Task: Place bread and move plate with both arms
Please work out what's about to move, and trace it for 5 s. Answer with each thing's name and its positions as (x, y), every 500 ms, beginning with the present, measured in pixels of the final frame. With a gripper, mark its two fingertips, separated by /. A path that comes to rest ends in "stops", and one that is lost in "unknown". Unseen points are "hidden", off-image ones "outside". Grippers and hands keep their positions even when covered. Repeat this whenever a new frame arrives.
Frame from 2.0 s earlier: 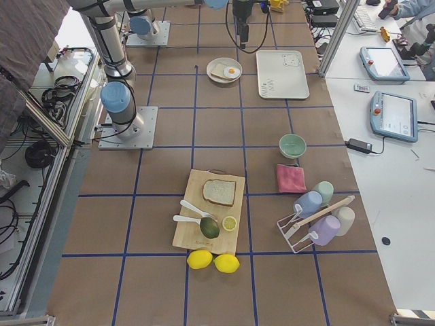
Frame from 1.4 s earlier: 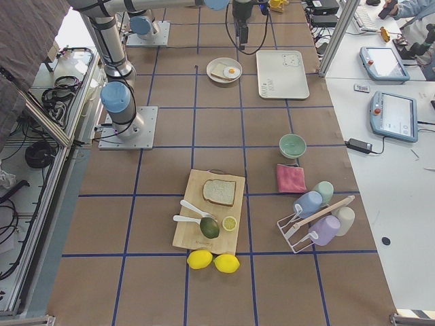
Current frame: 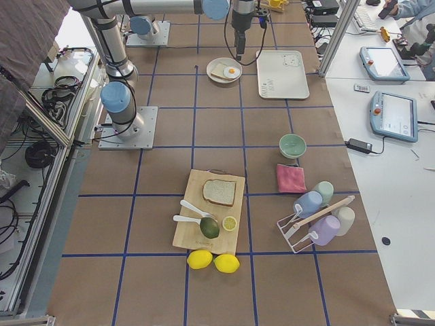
bread slice: (220, 192) (220, 192) (220, 192) (220, 192) (220, 192) (220, 192) (220, 192) (220, 192) (220, 192) (222, 186) (230, 145)
robot's right gripper: (237, 48)/(238, 60) (236, 51)/(237, 63) (240, 65)/(242, 78) (239, 119)/(237, 131) (230, 161)/(228, 172) (223, 174)/(222, 182) (220, 177)/(219, 184) (219, 179)/(218, 185) (218, 182)/(218, 183) (221, 177)/(221, 177) (228, 145)/(228, 145)

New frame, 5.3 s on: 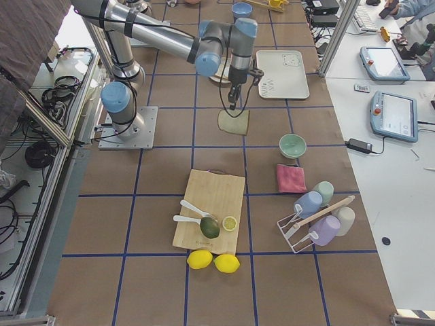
bread slice: (234, 122) (225, 83) (222, 67) (223, 68) (225, 69) stops
robot's left gripper: outside outside outside outside outside outside outside outside outside/(227, 0) (232, 6)/(235, 13) (235, 28)/(238, 34)
robot's right gripper: (232, 110)/(232, 111) (226, 62)/(226, 62) (220, 53)/(220, 53) (224, 58)/(224, 58) (225, 58)/(224, 59) (230, 52)/(224, 57) (241, 46)/(237, 55) (246, 42)/(248, 54) (247, 38)/(253, 50) (249, 36)/(255, 48) (248, 31)/(253, 44)

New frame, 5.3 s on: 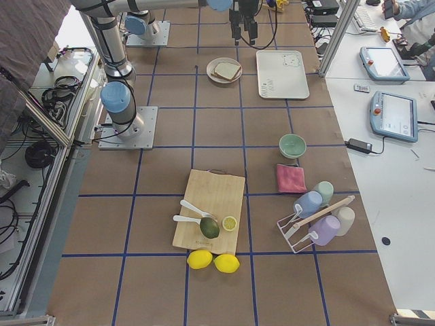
bread slice: (227, 71) (227, 71) (227, 71) (228, 71) (230, 71) (236, 68) (247, 66) (262, 66) (276, 65) (280, 67) (280, 69)
round cream plate: (224, 70) (224, 70) (224, 70) (225, 70) (227, 71) (233, 67) (243, 65) (258, 66) (272, 66) (276, 67) (276, 69)
robot's left gripper: (234, 38)/(236, 45) (229, 49)/(231, 56) (226, 56)/(227, 61) (224, 59)/(224, 62) (226, 60)/(226, 60) (231, 56)/(231, 56) (241, 50)/(242, 50) (261, 47)/(261, 47) (271, 53)/(271, 53) (271, 59)/(272, 59) (270, 53)/(273, 56)

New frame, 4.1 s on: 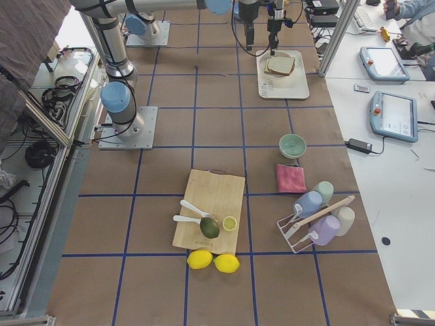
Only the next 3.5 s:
robot's left gripper: (272, 55)/(272, 55) (271, 59)/(271, 59) (268, 48)/(272, 52) (259, 22)/(265, 28) outside/(248, 6) outside/(233, 1) outside outside

